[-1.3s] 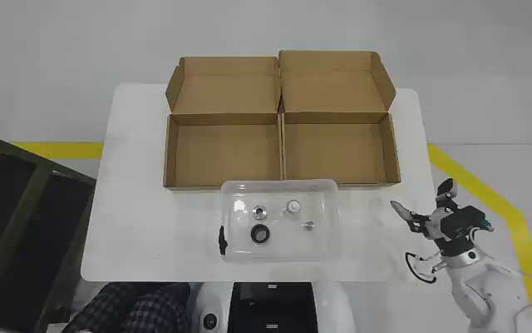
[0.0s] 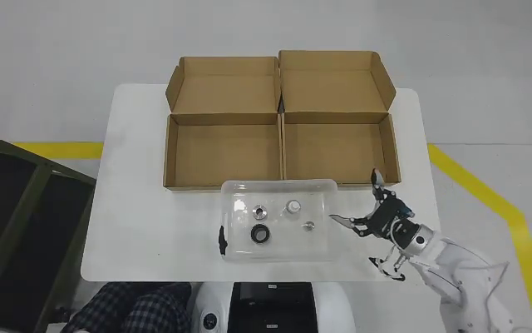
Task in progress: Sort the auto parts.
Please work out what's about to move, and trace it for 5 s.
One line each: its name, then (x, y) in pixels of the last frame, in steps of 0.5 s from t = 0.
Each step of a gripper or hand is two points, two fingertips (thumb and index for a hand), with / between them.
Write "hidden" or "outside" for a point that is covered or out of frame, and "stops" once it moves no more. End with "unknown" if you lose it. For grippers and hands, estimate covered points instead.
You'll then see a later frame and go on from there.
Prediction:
white plastic bottle: (293, 207) (293, 207) (293, 207) (293, 207) (294, 202) (296, 197) (314, 181) (335, 164) (348, 154) (338, 155) (323, 151)
robot's right gripper: (329, 218)/(367, 171) (292, 240)/(313, 183) (282, 241)/(297, 185) (284, 224)/(292, 195) (283, 217)/(287, 202) (287, 210)/(291, 193) (306, 180)/(312, 163) (338, 158)/(343, 144) (344, 157)/(348, 143) (335, 156)/(341, 143) (314, 156)/(323, 145)

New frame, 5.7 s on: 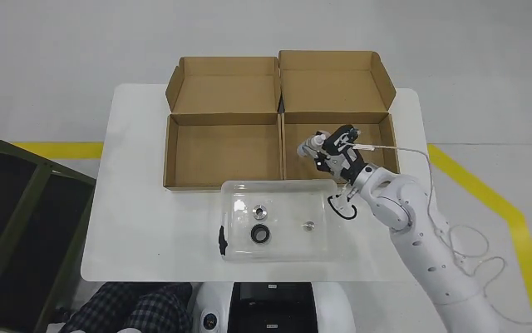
robot's right gripper: (304, 146)/(314, 137) (298, 147)/(308, 138) (288, 158)/(321, 127) (286, 196)/(315, 147) (294, 233)/(313, 177) (301, 247)/(313, 193) (303, 248)/(312, 197) (305, 236)/(308, 212) (300, 226)/(300, 222) (283, 219)/(284, 214) (274, 206)/(276, 201)

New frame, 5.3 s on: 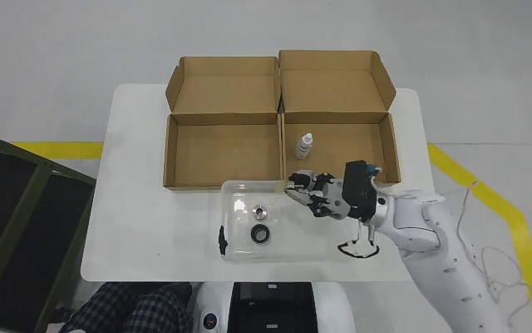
small glass vial with silver cap: (288, 186) (311, 171) (316, 170) (323, 166) (333, 160) (334, 155) hidden hidden hidden (321, 152) (321, 152)
robot's right gripper: (286, 188)/(287, 182) (310, 173)/(311, 167) (319, 172)/(319, 166) (317, 168)/(318, 164) (333, 161)/(335, 158) (329, 153)/(331, 150) (323, 151)/(326, 149) (318, 154)/(324, 148) (312, 156)/(327, 139) (309, 170)/(329, 142) (282, 230)/(298, 181)

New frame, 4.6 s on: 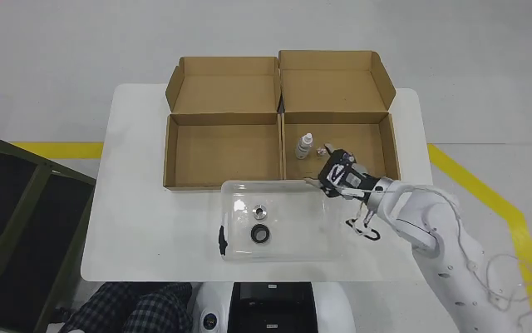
black cylindrical sleeve: (260, 234) (260, 234) (260, 234) (260, 234) (260, 234) (260, 234) (257, 233) (261, 225) (279, 208) (296, 191) (306, 177)
robot's right gripper: (304, 181)/(326, 147) (279, 237)/(293, 188) (268, 254)/(274, 205) (263, 256)/(265, 212) (258, 255)/(257, 218) (255, 252)/(254, 218) (254, 245)/(253, 221) (257, 238)/(258, 213) (273, 216)/(276, 189) (298, 192)/(305, 165) (301, 191)/(308, 164)

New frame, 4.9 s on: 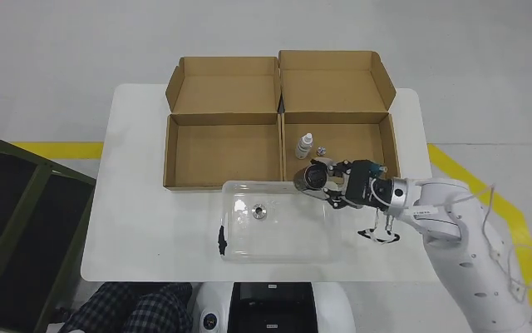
black cylindrical sleeve: (310, 178) (290, 171) (270, 165) (264, 155) (263, 160) (264, 164) (265, 165) hidden (266, 165) stops
white handheld controller: hidden hidden (64, 326) (75, 316) (81, 316) (81, 316) (81, 316) hidden hidden hidden hidden
robot's right gripper: (302, 190)/(310, 163) (285, 187)/(292, 161) (261, 177)/(269, 153) (254, 164)/(264, 142) (254, 167)/(263, 147) (255, 171)/(265, 149) (249, 172)/(263, 139) (241, 211)/(251, 165) (249, 234)/(255, 190) (254, 234)/(260, 193) (253, 229)/(258, 195)

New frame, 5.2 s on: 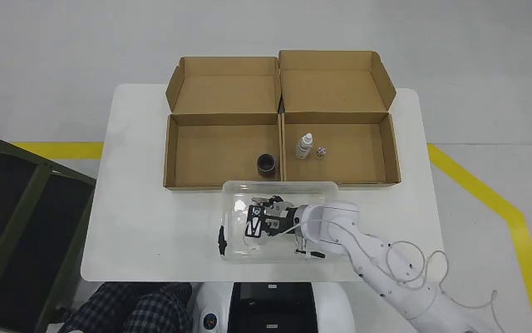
silver metal flanged bushing: (259, 212) (258, 211) (254, 211) (266, 198) (278, 186) (282, 175) (258, 164) (261, 141) (262, 137) hidden hidden
white handheld controller: hidden hidden hidden hidden hidden hidden (52, 324) (80, 307) (98, 298) (99, 299) (88, 306)
human hand: outside outside outside outside outside outside outside (56, 310)/(103, 296) (76, 299)/(118, 289) (78, 299)/(119, 290) (66, 307)/(110, 294)
robot's right gripper: (253, 226)/(257, 198) (250, 219)/(252, 205) (249, 219)/(252, 202) (278, 190)/(284, 171) (295, 180)/(302, 162) (268, 185)/(273, 169) (247, 169)/(253, 154) (251, 144)/(258, 131) (255, 142)/(262, 131) (257, 145)/(264, 134) (254, 150)/(265, 131)

